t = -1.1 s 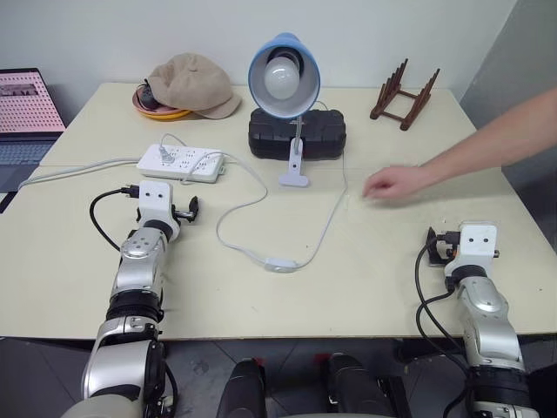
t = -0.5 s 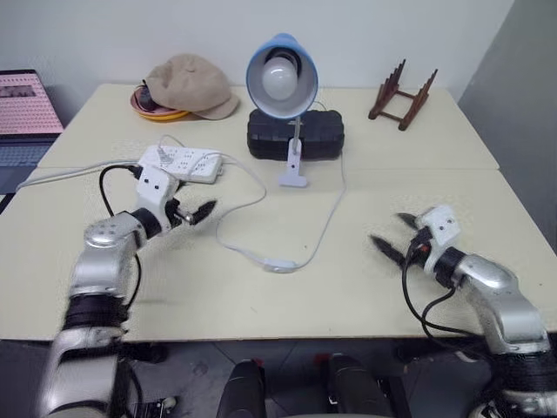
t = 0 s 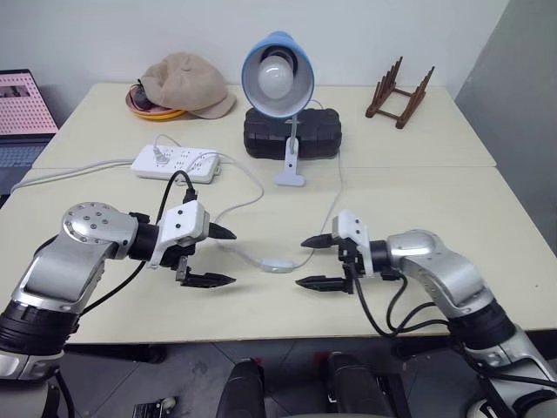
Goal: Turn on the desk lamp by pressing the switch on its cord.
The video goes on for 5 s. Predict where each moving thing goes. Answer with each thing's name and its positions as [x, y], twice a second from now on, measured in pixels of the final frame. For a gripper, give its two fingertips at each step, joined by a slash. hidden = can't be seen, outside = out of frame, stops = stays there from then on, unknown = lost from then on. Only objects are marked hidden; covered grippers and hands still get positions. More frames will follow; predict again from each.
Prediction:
white inline cord switch: [279, 266] [280, 265] [281, 264] [292, 254] [298, 246] [304, 239] [305, 240] [305, 239] [302, 222] [309, 230] [315, 236]
left gripper: [236, 280]/[237, 238] [233, 287]/[235, 244] [235, 291]/[236, 248] [256, 278]/[253, 243] [284, 262]/[275, 237] [312, 246]/[298, 231] [310, 246]/[298, 233] [304, 248]/[295, 237] [278, 263]/[265, 239] [264, 251]/[250, 221] [250, 239]/[237, 203]
right gripper: [295, 281]/[300, 245] [288, 277]/[293, 251] [285, 273]/[290, 259] [294, 264]/[299, 252] [301, 259]/[308, 247] [307, 254]/[316, 242] [308, 256]/[316, 243] [307, 255]/[315, 242] [305, 236]/[312, 225] [322, 243]/[328, 221] [343, 254]/[351, 219]

